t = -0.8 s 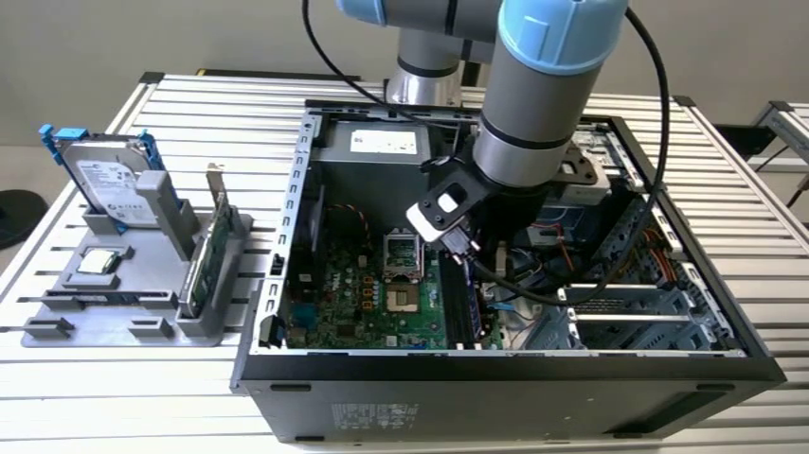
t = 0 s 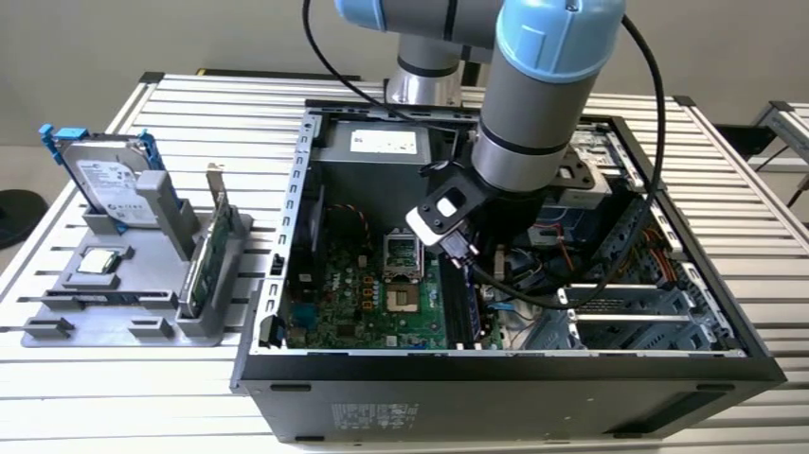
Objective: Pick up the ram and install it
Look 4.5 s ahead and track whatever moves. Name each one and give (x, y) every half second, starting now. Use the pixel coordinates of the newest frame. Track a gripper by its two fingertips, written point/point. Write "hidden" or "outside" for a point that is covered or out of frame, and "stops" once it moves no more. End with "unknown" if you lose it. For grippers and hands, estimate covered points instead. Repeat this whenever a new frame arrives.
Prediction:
gripper: (478, 279)/(478, 279) (478, 280)/(478, 280) (477, 281)/(477, 281) (477, 281)/(477, 281) (477, 281)/(477, 281) (480, 272)/(480, 272) (484, 261)/(484, 261) (488, 249)/(488, 249) (493, 236)/(493, 236) (495, 232)/(495, 232)

